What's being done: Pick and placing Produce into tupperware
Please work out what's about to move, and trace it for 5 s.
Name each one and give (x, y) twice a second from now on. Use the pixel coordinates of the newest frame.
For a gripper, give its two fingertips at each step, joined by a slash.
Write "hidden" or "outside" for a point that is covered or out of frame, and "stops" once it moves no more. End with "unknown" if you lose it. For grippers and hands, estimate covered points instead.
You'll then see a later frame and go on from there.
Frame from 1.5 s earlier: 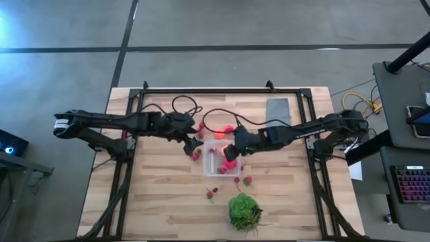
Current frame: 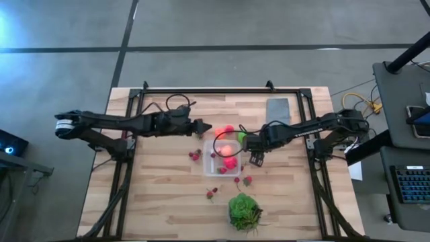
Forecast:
red strawberry: (247, 180) (247, 180) (247, 180) (247, 180) (247, 180) (247, 180) (247, 180) (247, 180) hidden hidden (216, 159)
robot's left gripper: (202, 126)/(210, 125) (193, 118)/(201, 123) (186, 110)/(193, 118) (184, 114)/(190, 124) stops
robot's right gripper: (255, 152)/(258, 144) (252, 149)/(257, 143) (259, 167)/(260, 159) (256, 184)/(253, 175) (252, 184)/(251, 175) (249, 185)/(247, 173) (249, 185)/(247, 177) (249, 184)/(248, 178) (250, 182)/(249, 177) (243, 170)/(242, 163) (225, 160)/(224, 152)

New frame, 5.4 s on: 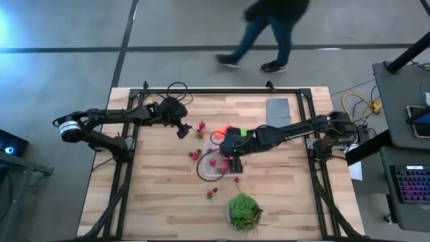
robot's left gripper: (187, 115)/(192, 126) (193, 115)/(199, 123) (197, 116)/(205, 123) (199, 122)/(206, 129) stops
robot's right gripper: (224, 159)/(224, 148) (243, 151)/(252, 143) (249, 147)/(259, 143) (254, 149)/(264, 146) (254, 149)/(264, 146) (253, 149)/(262, 146) stops

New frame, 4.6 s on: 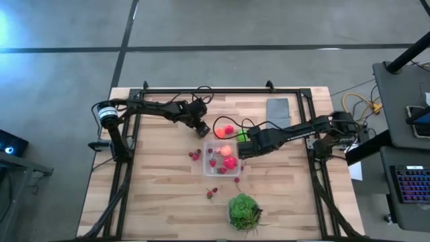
red strawberry: hidden hidden hidden (208, 126) (214, 141) (216, 151) (213, 152) (211, 154) stops
robot's left gripper: (201, 123)/(205, 127) (200, 123)/(204, 127) (203, 122)/(206, 125) (206, 121)/(209, 124) (213, 145)/(216, 148) (214, 149)/(217, 153) (210, 148)/(215, 155) (204, 142)/(208, 151) (189, 116)/(195, 126) (181, 111)/(187, 120) (182, 109)/(188, 119)
robot's right gripper: (251, 148)/(261, 145) (251, 148)/(260, 145) (250, 147)/(260, 144) (254, 151)/(263, 146) (261, 156)/(271, 151) (268, 151)/(278, 147) (266, 147)/(276, 145) (246, 137)/(255, 135) (238, 137)/(246, 135) stops

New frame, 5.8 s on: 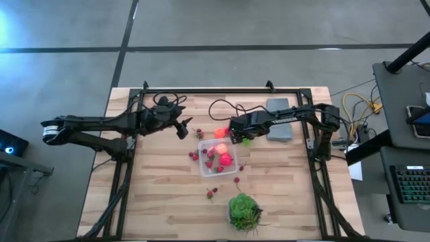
green lime: (245, 138) (246, 138) (244, 138) (234, 144) (224, 150) (217, 155) (215, 157) (215, 157) (218, 158) stops
robot's left gripper: (185, 107)/(191, 116) (185, 107)/(192, 116) (185, 107)/(191, 116) (185, 108)/(191, 117) (185, 108)/(191, 117) (186, 112)/(192, 121) (185, 124)/(189, 133) (189, 130)/(192, 140) (203, 136)/(204, 143) (195, 131)/(197, 138) (195, 126)/(196, 134)
robot's right gripper: (240, 138)/(251, 135) (241, 137)/(251, 134) (239, 137)/(248, 134) (225, 138)/(233, 135) (216, 154)/(222, 150) (213, 151)/(221, 145) (212, 132)/(222, 123) (226, 118)/(238, 110) (232, 120)/(244, 111) (234, 116)/(247, 107) (237, 113)/(249, 105)

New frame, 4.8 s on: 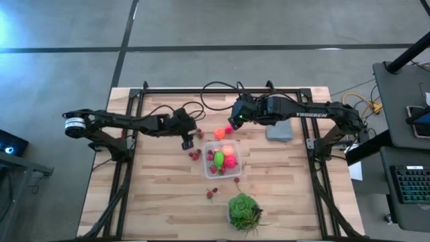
robot's right gripper: (236, 114)/(248, 106) (238, 115)/(250, 106) (240, 116)/(252, 108) (246, 115)/(258, 107) stops

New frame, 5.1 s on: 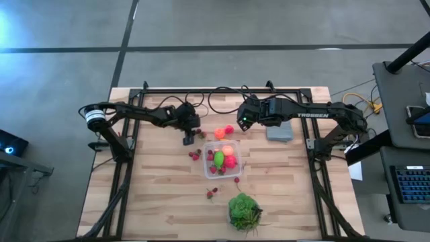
dark red cherry: (198, 130) (198, 130) (198, 130) (198, 130) (198, 130) (200, 127) (202, 125) (203, 132) hidden hidden (214, 152)
robot's left gripper: (199, 127)/(199, 132) (200, 126)/(201, 131) (200, 127)/(200, 131) (201, 126)/(202, 131) (198, 128)/(199, 132) (199, 128)/(200, 131) (202, 123)/(202, 126) (204, 129)/(204, 132) (207, 146)/(207, 149) (212, 146)/(214, 150) (206, 143)/(210, 150)
robot's right gripper: (246, 115)/(258, 107) (246, 115)/(258, 107) (246, 115)/(258, 107) (247, 116)/(258, 108) (247, 116)/(259, 108) (247, 116)/(259, 108) (247, 116)/(259, 108) (247, 116)/(258, 108) (259, 125)/(270, 116) (258, 131)/(268, 120) (266, 127)/(276, 116)

